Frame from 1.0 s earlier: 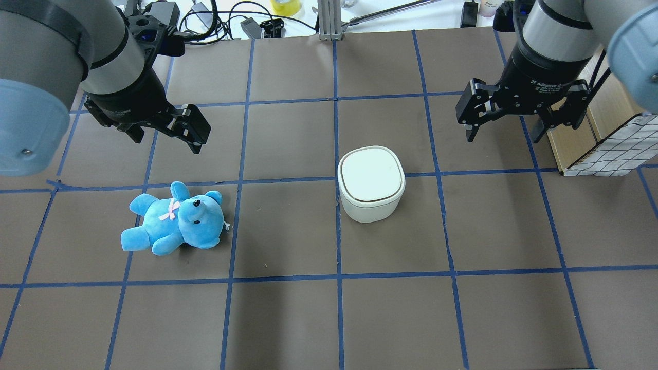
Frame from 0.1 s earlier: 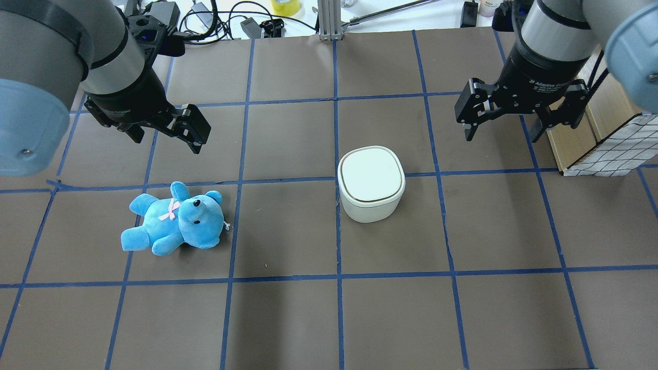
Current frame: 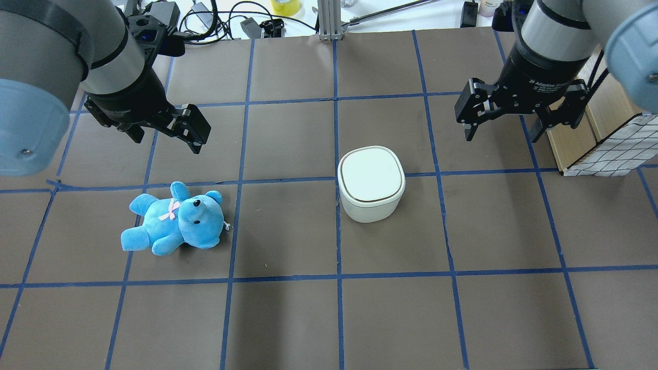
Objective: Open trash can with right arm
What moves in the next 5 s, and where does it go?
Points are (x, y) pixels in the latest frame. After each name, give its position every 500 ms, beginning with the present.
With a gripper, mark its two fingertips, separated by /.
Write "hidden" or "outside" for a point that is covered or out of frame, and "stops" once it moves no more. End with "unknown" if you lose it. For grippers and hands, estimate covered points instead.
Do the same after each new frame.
robot's right gripper: (470, 137)/(530, 139) (469, 136)/(529, 139) (469, 137)/(529, 139) (469, 137)/(528, 139) (468, 137)/(527, 139) (469, 138)/(528, 140) (466, 137)/(521, 139) (468, 136)/(506, 138) (466, 138)/(467, 139) (422, 139)/(422, 139) (398, 152)/(398, 152)

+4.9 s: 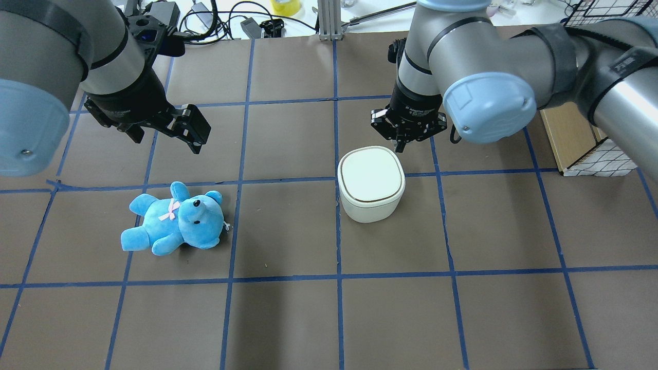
robot's right gripper: (400, 148)/(401, 148) (396, 161)/(396, 161) (394, 165)/(395, 165) (395, 170)/(395, 170) (395, 172)/(395, 172) (394, 174)/(394, 174) (395, 168)/(395, 168) (394, 144)/(400, 144) (405, 120)/(447, 123) (446, 121)/(500, 123) (453, 126)/(510, 128)

